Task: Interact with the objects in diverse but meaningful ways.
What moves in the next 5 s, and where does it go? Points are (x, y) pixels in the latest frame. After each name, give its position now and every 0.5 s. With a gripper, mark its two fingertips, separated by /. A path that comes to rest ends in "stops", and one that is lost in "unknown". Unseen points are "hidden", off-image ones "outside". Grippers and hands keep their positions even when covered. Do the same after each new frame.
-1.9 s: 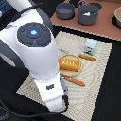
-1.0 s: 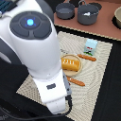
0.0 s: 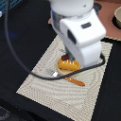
brown toy sausage: (67, 57) (78, 44) (88, 31) (94, 20) (95, 13) (91, 8) (89, 4) (87, 1) (87, 0) (88, 1) (89, 2)
gripper: (71, 58)/(67, 52) (84, 42)/(79, 38) (94, 28)/(89, 25) (100, 16)/(95, 14) (101, 9)/(96, 6) (96, 4)/(91, 1) (91, 0)/outside outside outside outside outside

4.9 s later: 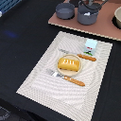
gripper: outside outside outside outside outside (104, 1)/outside (102, 9)/(97, 6) (99, 17)/(94, 14) (99, 23)/(94, 21) (99, 30)/(94, 27) (96, 36)/(92, 33)

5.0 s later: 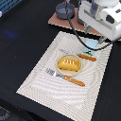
light blue milk carton: (91, 47) (91, 47) (91, 46) (94, 42) (92, 39) (85, 37) (77, 35) (70, 33) (66, 32) (62, 33) (60, 34)
gripper: (96, 36)/(92, 33) (93, 41)/(89, 38) (92, 45)/(88, 41) (99, 41)/(95, 37) (96, 36)/(92, 33) (88, 35)/(84, 31) (81, 32)/(77, 29) (74, 30)/(69, 27) (68, 29)/(64, 26) (64, 31)/(62, 28) (60, 34)/(59, 30)

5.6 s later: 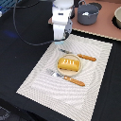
gripper: (59, 34)/(60, 31) (60, 28)/(60, 25) (62, 18)/(63, 15) (65, 9)/(67, 6) (65, 9)/(69, 6) (67, 7)/(70, 5) (71, 4)/(74, 1) (71, 4)/(76, 1) (75, 2)/(79, 0) (76, 4)/(80, 2) (74, 7)/(79, 5)

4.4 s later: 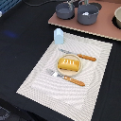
gripper: (76, 3)/(81, 1) (75, 6)/(79, 4) (73, 9)/(78, 7) (72, 11)/(77, 9) (72, 13)/(76, 11) (71, 14)/(76, 12) (72, 14)/(76, 14) (75, 11)/(80, 10) (77, 9)/(82, 8) (77, 9)/(81, 8) (76, 11)/(81, 10)

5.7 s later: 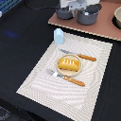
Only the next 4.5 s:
gray two-handled pot: (88, 14) (88, 14) (89, 15) (95, 4) (95, 0) (89, 0) (82, 6) (74, 13) (63, 26) (56, 34)
small white toy food: (86, 14) (87, 15) (87, 15) hidden hidden hidden hidden hidden (61, 27) (54, 34)
gripper: (76, 12)/(80, 11) (75, 13)/(80, 12) (76, 12)/(80, 11) outside outside outside outside (58, 7)/(64, 7) (47, 21)/(53, 21) (34, 34)/(40, 34)

